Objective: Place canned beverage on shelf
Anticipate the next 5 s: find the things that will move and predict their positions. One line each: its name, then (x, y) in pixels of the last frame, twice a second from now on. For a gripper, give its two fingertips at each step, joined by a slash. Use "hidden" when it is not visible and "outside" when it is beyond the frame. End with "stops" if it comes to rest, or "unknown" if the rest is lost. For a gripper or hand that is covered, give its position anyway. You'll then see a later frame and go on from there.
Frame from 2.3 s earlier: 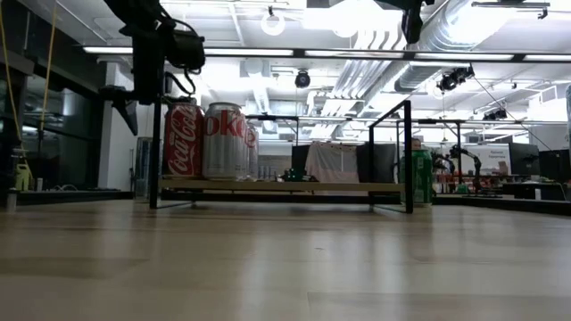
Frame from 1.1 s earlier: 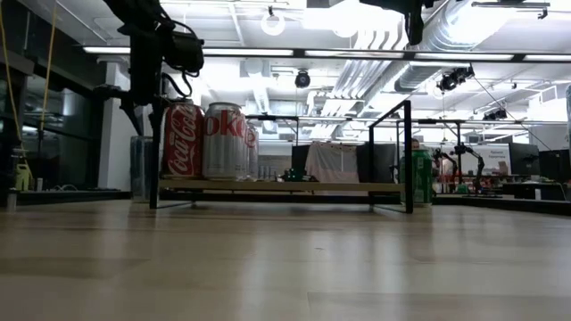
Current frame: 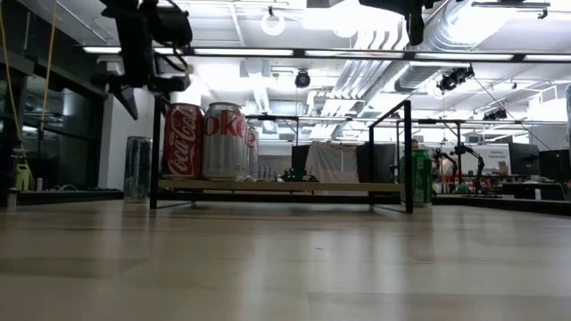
blue Red Bull can: (137, 169) (138, 169) (138, 169) (137, 169) (136, 167) (133, 132) (182, 63) (248, 0) hidden hidden hidden
robot's left gripper: (134, 111)/(157, 113) (123, 131)/(151, 136) (118, 127)/(146, 133) (118, 136)/(147, 141) (126, 142)/(143, 146) (121, 113)/(136, 116) (156, 25)/(166, 18) outside outside outside outside
robot's right gripper: (357, 3)/(357, 3) (357, 3)/(357, 3) (357, 3)/(357, 3) (357, 3)/(357, 3) (357, 3)/(357, 3) (357, 3)/(357, 3) outside outside outside outside outside

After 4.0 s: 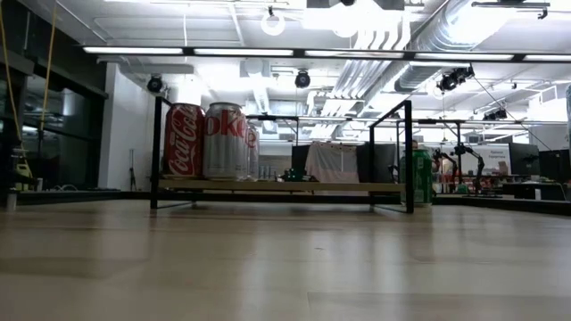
blue Red Bull can: hidden hidden hidden hidden hidden (363, 4) (344, 8) (326, 10) (316, 6) (309, 4) (311, 4)
robot's right gripper: outside outside outside outside outside outside/(329, 11) (398, 0)/(383, 42) outside/(287, 11) outside/(276, 3) outside/(275, 2) outside/(289, 1)

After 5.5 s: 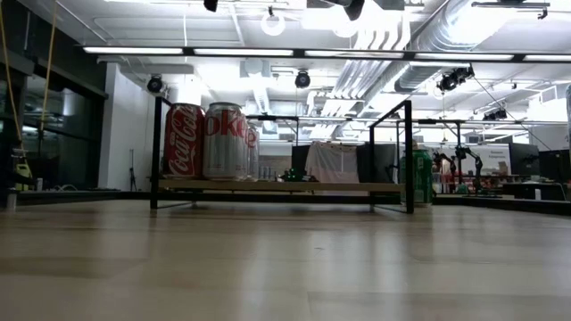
blue Red Bull can: (326, 0) (304, 40) (282, 81) (268, 110) (265, 122) (263, 134) (261, 139) stops
robot's left gripper: outside outside (264, 24)/(270, 22) (263, 90)/(268, 91) (259, 104)/(264, 104) (257, 104)/(263, 104) (266, 69)/(274, 64) outside outside stops
robot's right gripper: outside outside outside/(339, 9) outside/(339, 11) outside/(339, 11) outside/(339, 12) outside/(339, 12) outside/(339, 11) outside/(338, 9) outside outside

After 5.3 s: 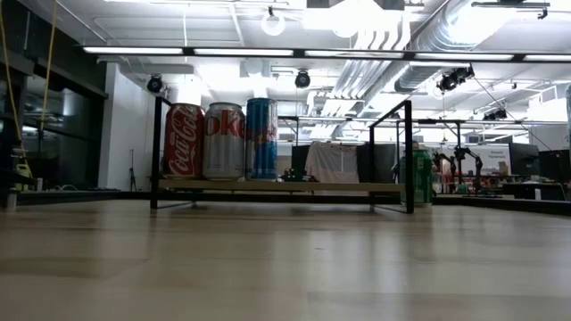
blue and silver Red Bull can: hidden hidden hidden hidden hidden hidden (334, 0) (274, 4) hidden hidden hidden

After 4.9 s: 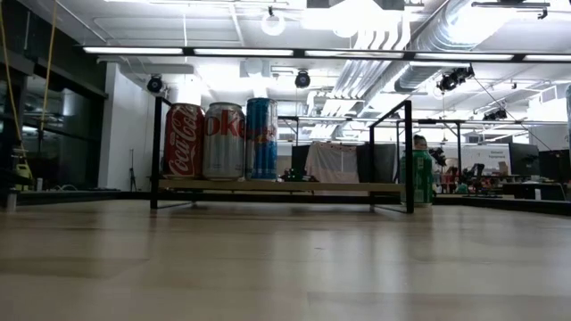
robot's right gripper: outside outside outside outside outside outside outside outside outside outside (326, 24)/(321, 36)

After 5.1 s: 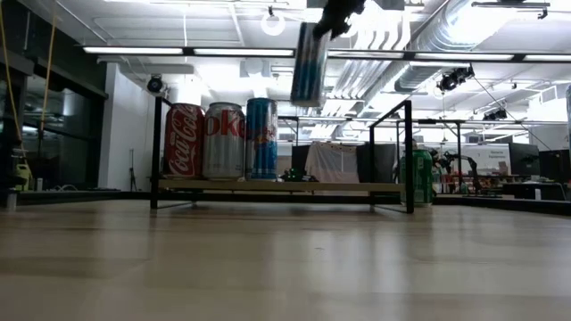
blue and silver Red Bull can: (310, 65) (296, 123) (292, 139) (289, 144) (289, 144) (290, 144) (290, 144) (290, 144) (290, 144) (275, 144) (266, 144)
robot's right gripper: (314, 38)/(313, 48) (297, 109)/(298, 113) (288, 123)/(289, 127) (286, 123)/(289, 127) (286, 123)/(289, 127) (293, 122)/(295, 126) (311, 88)/(316, 97) (323, 122)/(325, 126) (306, 118)/(307, 118) (292, 122)/(292, 122) (279, 118)/(279, 118)

